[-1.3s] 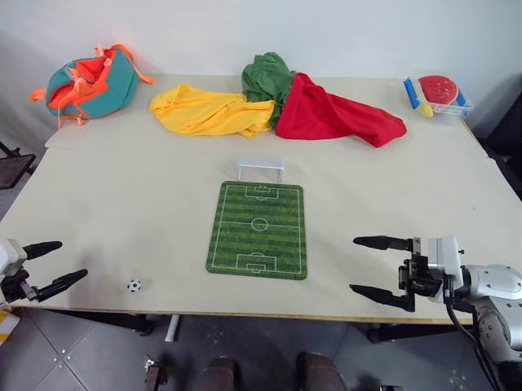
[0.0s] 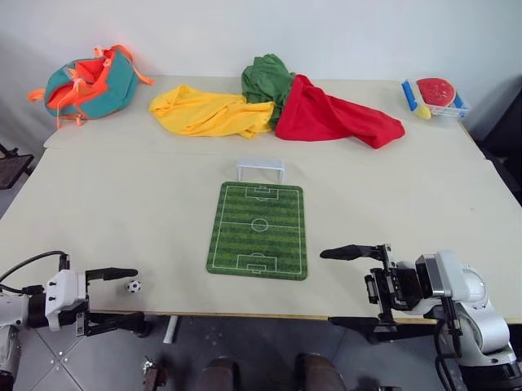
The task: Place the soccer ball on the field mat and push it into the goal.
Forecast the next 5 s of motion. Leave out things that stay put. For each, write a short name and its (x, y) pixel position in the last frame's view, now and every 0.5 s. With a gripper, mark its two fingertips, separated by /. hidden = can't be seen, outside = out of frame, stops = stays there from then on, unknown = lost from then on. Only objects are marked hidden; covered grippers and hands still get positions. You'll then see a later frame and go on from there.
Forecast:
small soccer ball: (134, 286) (135, 288) (197, 234) (255, 251) (261, 259) (262, 262) (263, 260) (263, 257) (265, 254) (267, 231) (269, 201)
left gripper: (138, 272)/(144, 314) (146, 280)/(149, 294) (207, 227)/(210, 241) (264, 244)/(267, 258) (271, 253)/(272, 267) (269, 252)/(271, 271) (255, 264)/(257, 280) (239, 280)/(240, 292) (240, 290)/(240, 297) (262, 249)/(262, 255) (267, 222)/(268, 227)
right gripper: (320, 255)/(328, 319) (341, 253)/(343, 311) (387, 248)/(380, 301) (399, 272)/(391, 323) (410, 281)/(400, 329) (406, 279)/(395, 327) (401, 269)/(390, 317) (398, 258)/(386, 306) (400, 251)/(387, 298) (410, 250)/(386, 289) (420, 238)/(383, 267)

